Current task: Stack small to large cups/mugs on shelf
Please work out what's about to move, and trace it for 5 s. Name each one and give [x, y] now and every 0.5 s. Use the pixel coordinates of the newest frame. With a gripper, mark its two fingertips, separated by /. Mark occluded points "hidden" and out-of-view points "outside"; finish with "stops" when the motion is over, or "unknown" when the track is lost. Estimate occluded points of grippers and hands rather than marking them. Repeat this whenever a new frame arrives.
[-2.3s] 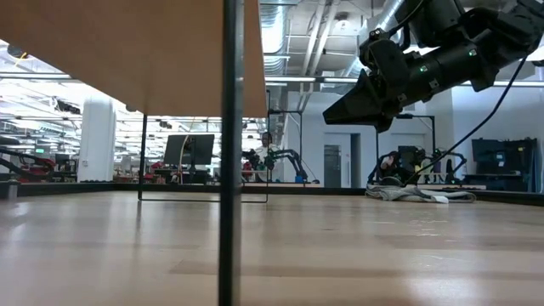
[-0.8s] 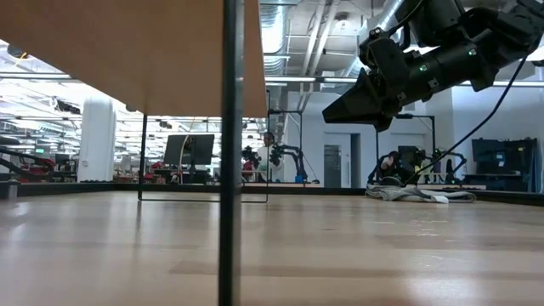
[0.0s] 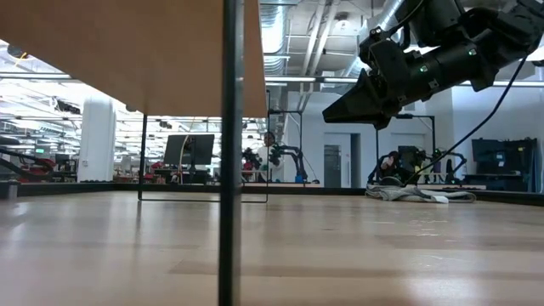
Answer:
purple ribbed mug: hidden hidden [10, 143] [16, 143] [15, 136] [3, 126] hidden hidden hidden [1, 123] hidden
robot's right gripper: [325, 115]/[326, 120] [326, 118]/[327, 122] [330, 126]/[331, 129] [333, 122]/[332, 127] [334, 122]/[332, 126] [334, 122]/[332, 126] [333, 120]/[331, 124] [331, 117]/[330, 121] [331, 117]/[330, 121] [330, 118]/[329, 123] [324, 115]/[325, 120]

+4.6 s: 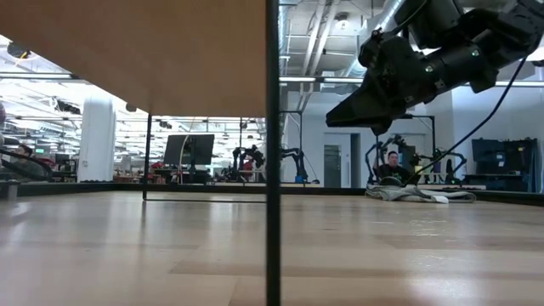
purple ribbed mug: [1, 123] hidden hidden hidden hidden hidden hidden hidden hidden [6, 147] [5, 141]
robot's right gripper: [329, 118]/[329, 123] [324, 114]/[324, 119] [323, 111]/[324, 118] [324, 97]/[324, 107] [319, 68]/[318, 80] stops

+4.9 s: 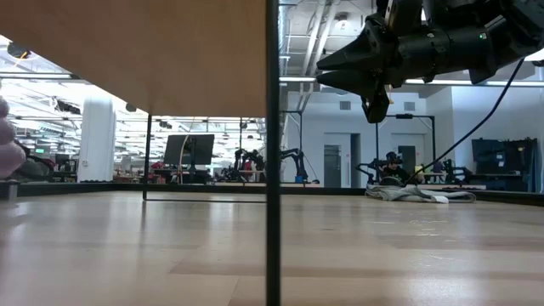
robot's right gripper: [319, 67]/[319, 79] [320, 71]/[320, 83] [321, 75]/[321, 88] [321, 75]/[321, 88] [322, 81]/[322, 93] [324, 86]/[324, 98] [327, 95]/[327, 106] stops

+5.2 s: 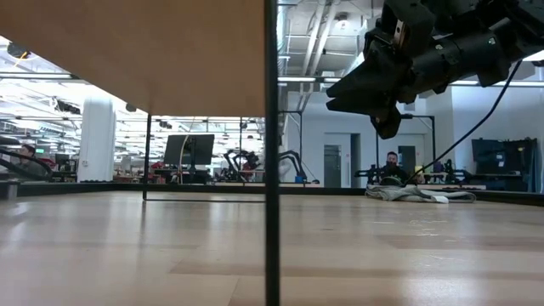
robot's right gripper: [330, 95]/[330, 106] [330, 95]/[330, 107] [331, 98]/[331, 109] [331, 99]/[331, 110] [331, 99]/[331, 110] [332, 101]/[332, 112] [334, 106]/[334, 117] stops

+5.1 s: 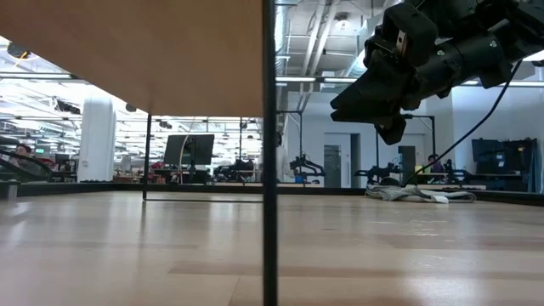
robot's left gripper: outside outside outside outside outside outside [115, 32]/[119, 30] [114, 40]/[119, 39] [107, 57]/[115, 58] [112, 62]/[121, 65] [116, 63]/[125, 66]
robot's right gripper: [334, 106]/[334, 117] [335, 106]/[335, 117] [337, 98]/[336, 110] [330, 50]/[327, 65] [330, 52]/[327, 66] [333, 67]/[330, 79] [323, 82]/[319, 90] [325, 76]/[320, 82] [332, 82]/[328, 88] [336, 79]/[331, 85] [347, 79]/[341, 85]

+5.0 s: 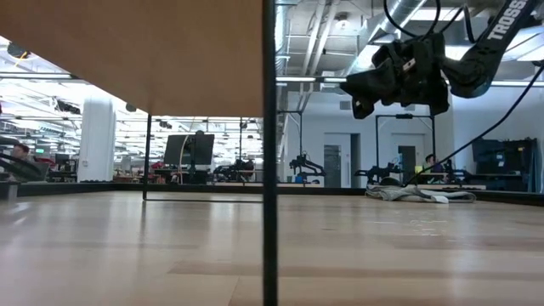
robot's left gripper: [116, 63]/[125, 66] [122, 49]/[132, 51] [121, 51]/[131, 52] [123, 52]/[133, 51] [112, 60]/[123, 62] [116, 52]/[127, 54] [138, 31]/[148, 32] [196, 9]/[202, 5] [174, 45]/[181, 45] [193, 62]/[198, 61] [153, 62]/[159, 60]
robot's right gripper: [347, 79]/[341, 85] [351, 82]/[345, 88] [351, 82]/[345, 88] [352, 83]/[346, 88] [355, 84]/[348, 90] [355, 84]/[348, 89] [355, 86]/[349, 91] [359, 87]/[352, 92] [362, 89]/[356, 95] [368, 90]/[361, 95] [370, 92]/[363, 97]

